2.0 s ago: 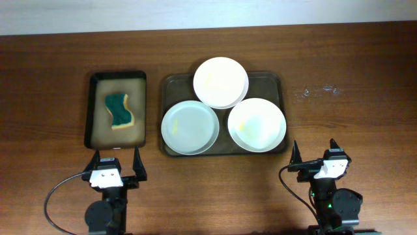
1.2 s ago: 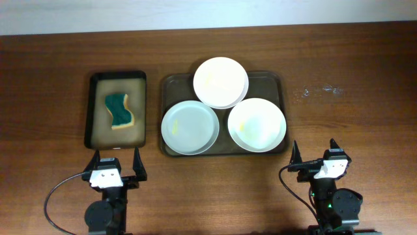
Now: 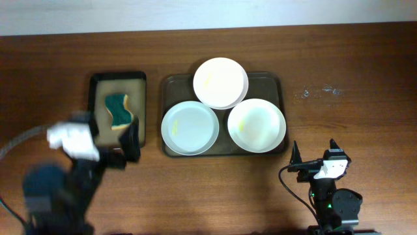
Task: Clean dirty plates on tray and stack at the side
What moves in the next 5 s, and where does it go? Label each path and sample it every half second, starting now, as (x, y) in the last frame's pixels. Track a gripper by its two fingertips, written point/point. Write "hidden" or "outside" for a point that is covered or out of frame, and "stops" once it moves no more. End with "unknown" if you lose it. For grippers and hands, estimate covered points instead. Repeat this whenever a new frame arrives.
green and yellow sponge: (119, 111) (119, 111) (119, 111) (118, 111) (117, 111) (114, 104) (111, 86) (119, 99) (106, 87) (109, 90) (108, 81)
robot's left gripper: (94, 116)/(136, 120) (98, 94)/(130, 87) (114, 115)/(134, 109) (125, 121)/(125, 121) (105, 113)/(129, 108) (111, 112)/(122, 110) (113, 83)/(113, 83) (124, 96)/(124, 96) (115, 94)/(115, 94) (123, 107)/(123, 107) (123, 108)/(123, 108)

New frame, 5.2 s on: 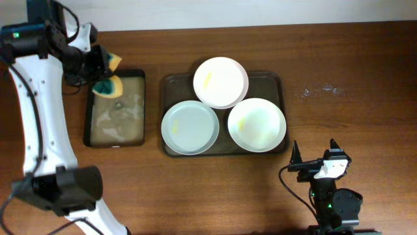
green and yellow sponge: (108, 77) (185, 120) (195, 129) (195, 129) (195, 129) (195, 129) (195, 129) (196, 129) (188, 129) (180, 125) (178, 122)
robot's left gripper: (112, 74)/(112, 74) (197, 125)/(197, 125) (183, 124)/(198, 121) (142, 115)/(173, 102) (142, 118)/(173, 106) (142, 119)/(173, 107) (159, 119)/(171, 115) (184, 129)/(197, 126) (183, 131)/(183, 131) (171, 111)/(171, 111) (177, 121)/(177, 121)
robot's right gripper: (295, 142)/(330, 140) (295, 142)/(330, 140) (278, 149)/(311, 131) (256, 103)/(266, 98) (216, 114)/(231, 110) (213, 118)/(221, 115) (215, 120)/(219, 119) (215, 121)/(219, 120) stops

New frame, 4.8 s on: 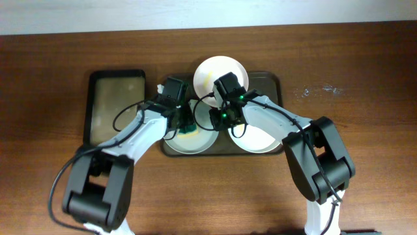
green and yellow sponge: (187, 121) (164, 124) (140, 126) (117, 129) (117, 129) (117, 129) (117, 129) (117, 129) (117, 129) (134, 118) (181, 115)
light blue plate: (190, 127) (192, 112) (193, 98) (195, 84) (214, 100) (289, 87) (317, 90) (315, 95) stops
pale pink plate: (221, 82) (221, 82) (221, 82) (221, 82) (221, 82) (221, 82) (221, 82) (221, 82) (218, 82) (200, 105) (194, 116)
robot's left gripper: (182, 117)/(182, 117) (155, 118)/(155, 118) (113, 121)/(113, 121) (106, 125)/(106, 125) (106, 125)/(106, 125) (106, 125)/(106, 125) (106, 124)/(106, 124) (107, 124)/(107, 124) (107, 124)/(107, 124) (117, 117)/(117, 117) (179, 110)/(179, 110)
robot's right gripper: (215, 123)/(218, 122) (216, 123)/(216, 123) (217, 98)/(217, 98) (202, 69)/(202, 69) (231, 81)/(231, 81) (328, 80)/(329, 80) (327, 88)/(350, 100) (246, 74)/(266, 70) (233, 92)/(242, 92) (226, 98)/(226, 97) (216, 107)/(216, 107)

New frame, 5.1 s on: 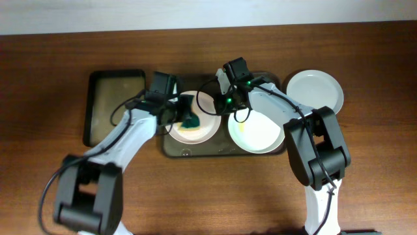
green and yellow sponge: (188, 114) (180, 120) (180, 117) (169, 116) (132, 118) (113, 123) stops
pale pink plate: (194, 117) (190, 118) (192, 118) (192, 118) (192, 105) (204, 91) (225, 87) (303, 77) (311, 82) (313, 88) (314, 93)
robot's left gripper: (185, 111)/(185, 111) (176, 119)/(176, 119) (174, 106)/(174, 106) (169, 121)/(169, 121) (119, 109)/(119, 109) (101, 119)/(101, 119) (103, 119)/(103, 119) stops
robot's right gripper: (216, 107)/(216, 107) (214, 109)/(214, 109) (215, 108)/(215, 108) (214, 107)/(215, 107) (224, 89)/(224, 89) (209, 63)/(209, 63) (233, 76)/(234, 76) (333, 83)/(333, 83) (348, 96)/(352, 99) (294, 93)/(314, 97) (279, 124)/(288, 124)

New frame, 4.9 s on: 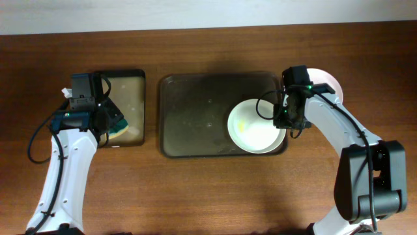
green and yellow sponge: (115, 123) (115, 123) (115, 123) (117, 122) (134, 117) (167, 109) (200, 120) (194, 123) (181, 111) (193, 120) hidden
greenish white plate: (257, 126) (257, 126) (257, 126) (253, 126) (239, 125) (220, 123) (205, 125) (202, 125) (201, 125) (203, 126) (208, 123)
robot's left gripper: (105, 119)/(105, 119) (105, 119)/(105, 119) (105, 119)/(105, 119) (105, 119)/(105, 119) (128, 111)/(128, 111) (161, 107)/(161, 107) (198, 115)/(198, 115) (188, 122)/(188, 122) (178, 101)/(178, 101) (181, 119)/(181, 119) (124, 97)/(124, 97)
robot's right gripper: (279, 123)/(288, 124) (279, 126)/(286, 127) (281, 125)/(287, 125) (275, 124)/(279, 124) (269, 125)/(275, 125) (245, 123)/(246, 123) (231, 123)/(231, 123) (229, 124)/(229, 124) (228, 124)/(228, 124) (228, 124)/(228, 124) (235, 118)/(236, 118)

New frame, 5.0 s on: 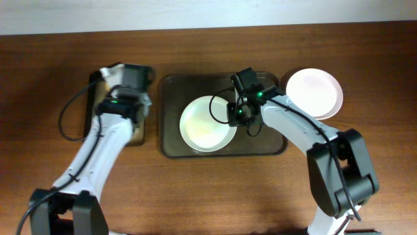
greenish white plate: (208, 123) (208, 113) (218, 83) (227, 84) (233, 93) (324, 78) (317, 92) stops
robot's left gripper: (124, 97)/(124, 97) (118, 108)/(135, 97) (99, 94)/(126, 77) stops
robot's right gripper: (235, 118)/(236, 118) (235, 104)/(236, 104) (232, 70)/(232, 70) (235, 69)/(236, 69) (252, 80)/(252, 80) (352, 91)/(352, 92) (333, 86)/(355, 104) (321, 106)/(350, 124) (304, 155)/(338, 169) (301, 148)/(333, 158) (295, 146)/(330, 139)

